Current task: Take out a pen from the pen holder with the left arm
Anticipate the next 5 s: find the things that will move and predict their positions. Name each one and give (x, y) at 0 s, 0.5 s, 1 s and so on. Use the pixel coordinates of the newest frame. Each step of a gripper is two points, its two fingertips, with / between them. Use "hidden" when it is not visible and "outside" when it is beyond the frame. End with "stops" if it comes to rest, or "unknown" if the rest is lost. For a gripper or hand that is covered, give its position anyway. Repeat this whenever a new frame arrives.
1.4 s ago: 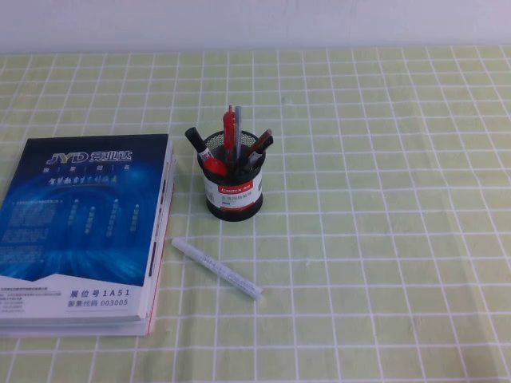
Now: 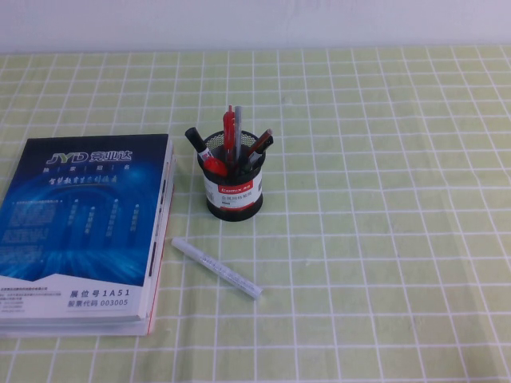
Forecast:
robot's left gripper: outside outside outside outside outside outside outside outside (65, 76)/(65, 76) (100, 98)/(100, 98) (129, 128)/(129, 128)

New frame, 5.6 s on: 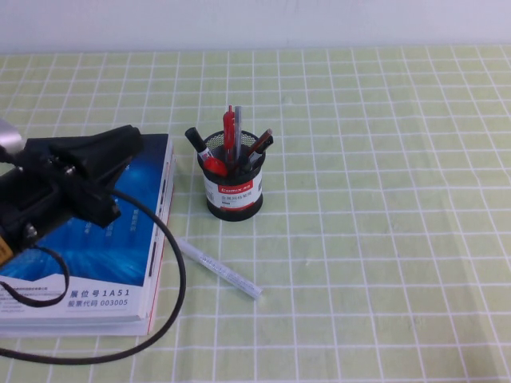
white marker with black cap: (212, 165) (212, 165) (212, 165) (212, 165) (212, 165) (211, 158) (210, 149) (196, 107) (194, 115) (209, 202) (209, 225)
robot's left gripper: (136, 137)/(136, 137) (148, 129)/(148, 129) (163, 146)/(163, 146) (174, 124)/(174, 124) (168, 113)/(193, 111) (186, 131)/(202, 128) (192, 124)/(198, 124) (166, 55)/(174, 56) (175, 38)/(184, 42) (170, 139)/(179, 142) (199, 179)/(206, 181)

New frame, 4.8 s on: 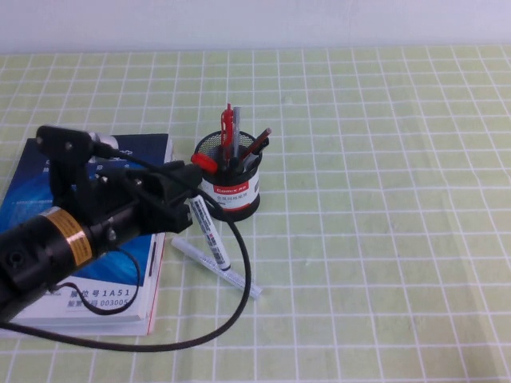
white marker with black cap: (207, 225) (211, 224) (216, 223) (220, 222) stops
robot's left gripper: (186, 170)/(193, 172) (202, 182)/(209, 183) (205, 162)/(224, 167) (222, 168)/(225, 170) (180, 125)/(180, 126) (178, 115)/(179, 115) outside outside outside stops

